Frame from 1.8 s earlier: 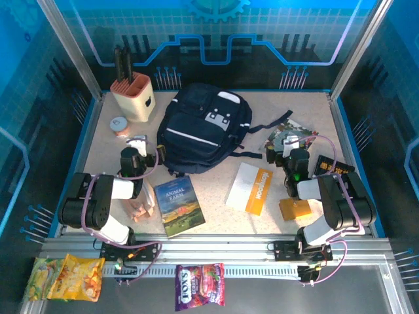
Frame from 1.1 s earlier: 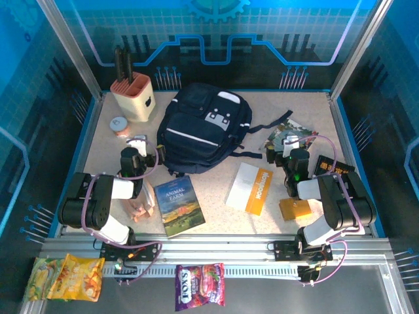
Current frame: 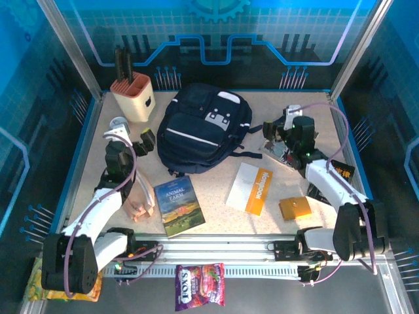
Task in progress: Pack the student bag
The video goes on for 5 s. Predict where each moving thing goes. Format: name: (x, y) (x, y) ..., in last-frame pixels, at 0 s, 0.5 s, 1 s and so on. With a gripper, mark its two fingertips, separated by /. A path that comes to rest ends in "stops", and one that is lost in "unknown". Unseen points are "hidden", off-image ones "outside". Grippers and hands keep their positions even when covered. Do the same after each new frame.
navy backpack: (204, 129) (204, 129) (204, 129) (207, 128) (222, 127) (231, 130) (230, 129) (225, 126) (221, 121) stops
robot's left gripper: (125, 136)/(147, 130) (144, 151)/(161, 141) (163, 161)/(177, 149) (171, 164)/(185, 152) (176, 146)/(191, 135) (176, 140)/(192, 131) (190, 152)/(207, 148) (215, 168)/(229, 169) (224, 155)/(233, 156) (227, 144)/(233, 144) (227, 142)/(232, 142)
robot's right gripper: (269, 123)/(292, 122) (240, 126)/(257, 129) (239, 122)/(250, 127) (242, 127)/(244, 128) (257, 134)/(258, 134) (259, 155)/(265, 162) (255, 155)/(256, 157) (246, 144)/(246, 144) (242, 133)/(243, 133) (241, 129)/(242, 130) (241, 129)/(241, 130)

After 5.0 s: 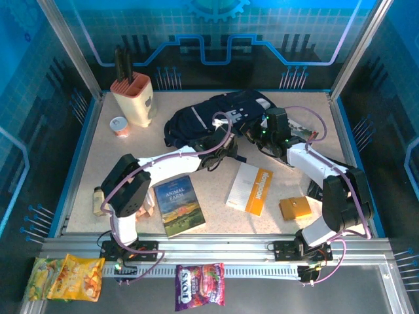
navy backpack: (220, 120) (220, 120) (221, 122) (221, 123) (223, 122) (223, 123) (227, 124) (228, 124) (228, 123) (228, 122) (231, 124)
robot's left gripper: (227, 142)/(232, 142) (229, 144)/(230, 144) (202, 157)/(202, 157) (199, 156)/(204, 156) (199, 156)/(200, 156) (199, 161)/(200, 161) (207, 162)/(208, 162) (213, 165)/(213, 165) (208, 161)/(208, 161) (194, 152)/(194, 152) (196, 155)/(196, 155)
robot's right gripper: (241, 129)/(241, 130) (242, 130)/(242, 130) (245, 134)/(245, 135) (245, 135)/(246, 135) (247, 134)/(247, 134) (252, 128)/(259, 135) (239, 145)/(249, 157) (223, 151)/(230, 164) (223, 150)/(225, 153) (229, 139)/(230, 141) (238, 141)/(244, 148)

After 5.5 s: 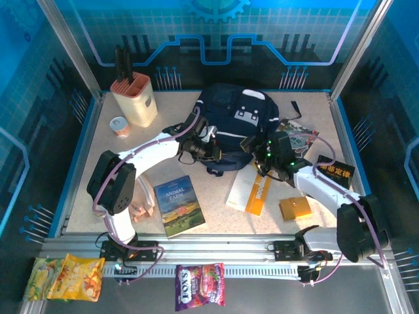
navy backpack: (235, 127) (235, 127) (229, 128) (220, 130) (218, 130) (218, 130) (218, 130) (218, 129) (218, 125) (218, 122) (213, 122)
robot's left gripper: (219, 158)/(219, 157) (220, 159)/(221, 159) (207, 161)/(208, 161) (189, 159)/(189, 159) (190, 156)/(190, 156) (201, 161)/(201, 161) (201, 162)/(201, 162) (197, 162)/(198, 162) (183, 153)/(183, 153) (181, 136)/(183, 136) (165, 141)/(178, 136)
robot's right gripper: (243, 145)/(253, 162) (236, 149)/(244, 166) (236, 154)/(238, 157) (247, 140)/(249, 141) (250, 133)/(257, 138) (242, 149)/(254, 165) (232, 159)/(243, 176) (234, 162)/(238, 168) (243, 146)/(245, 149) (243, 145)/(246, 148) (223, 145)/(227, 149)

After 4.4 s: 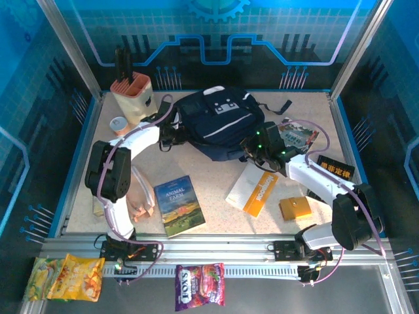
navy backpack: (219, 122) (214, 122) (209, 122) (204, 122) stops
teal illustrated book: (289, 143) (289, 143) (289, 143) (289, 143) (290, 143) (290, 144) (284, 148) (278, 154) stops
white and orange notebook: (251, 190) (251, 190) (251, 190) (251, 190) (251, 190) (251, 190) (251, 194) (251, 200) stops
robot's left gripper: (182, 141)/(182, 140) (168, 138)/(180, 134) (155, 150)/(175, 142) (158, 148)/(178, 140) (161, 156)/(181, 148) (170, 155)/(189, 149) (184, 150)/(204, 145) (220, 152)/(239, 151) (248, 163)/(262, 160) (253, 165)/(265, 162) (256, 166)/(269, 163)
robot's right gripper: (244, 144)/(247, 147) (228, 146)/(232, 150) (195, 148)/(207, 156) (209, 140)/(228, 145) (251, 137)/(270, 145) (259, 127)/(275, 135) (252, 137)/(268, 144) (256, 144)/(271, 151) (279, 150)/(294, 160) (280, 153)/(294, 165) (281, 153)/(294, 165)

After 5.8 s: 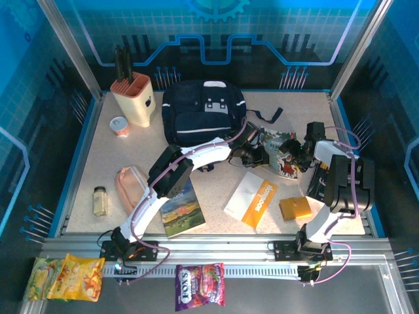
teal illustrated book: (278, 153) (250, 135) (220, 116) (198, 121) (196, 124) (197, 124) (211, 127) (235, 127) (259, 128) (273, 128) (272, 129)
robot's left gripper: (265, 165)/(268, 164) (261, 156)/(261, 156) (218, 135)/(219, 134) (201, 137)/(202, 136) (202, 136)/(203, 135) (202, 138)/(203, 138) (201, 148)/(207, 141) (192, 141)/(211, 135) (196, 132)/(211, 140) (196, 135)/(204, 146) (197, 137)/(200, 142)
robot's right gripper: (282, 152)/(294, 165) (281, 146)/(293, 160) (260, 130)/(267, 144) (221, 138)/(227, 151) (211, 135)/(215, 148) (212, 134)/(214, 142) (218, 135)/(218, 136) (258, 128)/(258, 129) (278, 136)/(278, 137) (278, 139)/(278, 139) (275, 140)/(276, 141)

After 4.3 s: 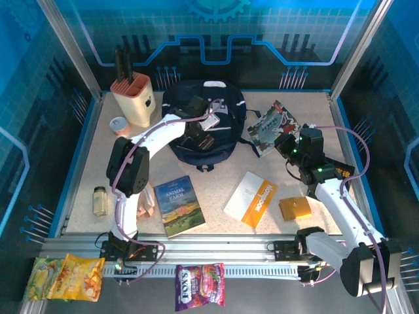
navy backpack: (204, 122) (204, 122) (204, 122) (205, 125) (210, 130) (213, 132) (216, 134) (217, 135) (210, 133) (201, 129) (200, 130)
teal illustrated book: (274, 128) (272, 129) (271, 129) (279, 130) (265, 133) (245, 131) (226, 128) (215, 126) hidden hidden hidden
robot's left gripper: (197, 133)/(207, 143) (195, 135)/(201, 143) (200, 139)/(200, 140) (203, 125)/(203, 126) (211, 116)/(212, 117) (221, 114)/(222, 114) (221, 113)/(222, 113) (220, 113)/(220, 113) (214, 111)/(214, 111) (196, 123)/(206, 125) (195, 127)/(216, 130)
robot's right gripper: (278, 139)/(278, 139) (275, 140)/(276, 141) (275, 140)/(276, 141) (285, 141)/(285, 142) (274, 143)/(274, 143) (249, 140)/(249, 140) (232, 132)/(232, 133) (219, 129)/(220, 130) (219, 134)/(223, 145) (239, 158)/(252, 169) (251, 176)/(265, 187)

